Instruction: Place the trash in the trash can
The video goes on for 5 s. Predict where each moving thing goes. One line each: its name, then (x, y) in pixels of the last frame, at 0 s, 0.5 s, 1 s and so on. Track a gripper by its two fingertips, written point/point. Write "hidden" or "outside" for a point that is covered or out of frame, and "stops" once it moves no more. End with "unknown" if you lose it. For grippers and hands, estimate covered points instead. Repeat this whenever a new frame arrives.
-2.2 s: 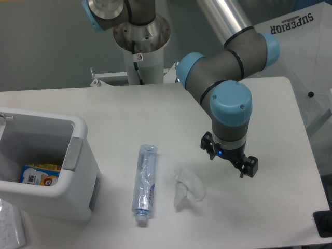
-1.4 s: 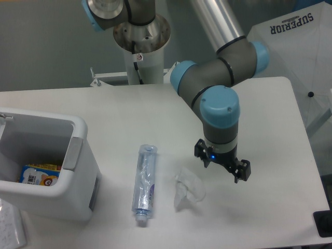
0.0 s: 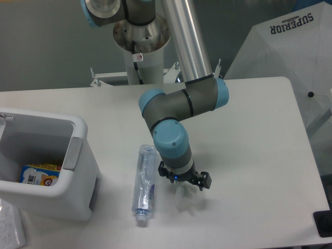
crumpled white tissue: (189, 193) (189, 201) (184, 208) (165, 205) (122, 186) (58, 166) (24, 158) (37, 165) (39, 168) stops
gripper: (202, 188)/(175, 181) (190, 187)/(190, 187) (192, 194)/(192, 194) (178, 193)/(178, 193) (136, 176)/(136, 176) (66, 150)/(66, 150) (48, 143)/(15, 125) (62, 145)/(25, 126) (144, 175)/(104, 166) (186, 207)/(150, 205) (179, 217)/(147, 217)

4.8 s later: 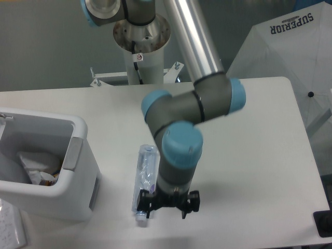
clear plastic bottle: (145, 184) (145, 184) (145, 184) (145, 184) (145, 183) (144, 179) (145, 187) (152, 210) (131, 197) (78, 171) (36, 147)
gripper: (183, 214)/(150, 214) (168, 217)/(137, 215) (156, 219)/(126, 217) (153, 219)/(129, 217) (145, 217)/(135, 216) (138, 216)/(137, 216) (142, 222)/(142, 222) (150, 237)/(149, 237) (120, 219)/(119, 218) (64, 182)/(64, 182) outside

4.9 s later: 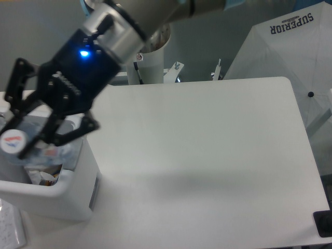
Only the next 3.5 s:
crumpled white tissue: (39, 168) (39, 168) (39, 168) (51, 166) stops
clear plastic bottle: (39, 147) (24, 145) (29, 153) (63, 153) stops
gripper: (12, 142)/(11, 141) outside outside (31, 171)/(1, 135) (140, 165)/(99, 136) (204, 182)/(165, 165) (231, 169)/(197, 159) (227, 156)/(201, 139)

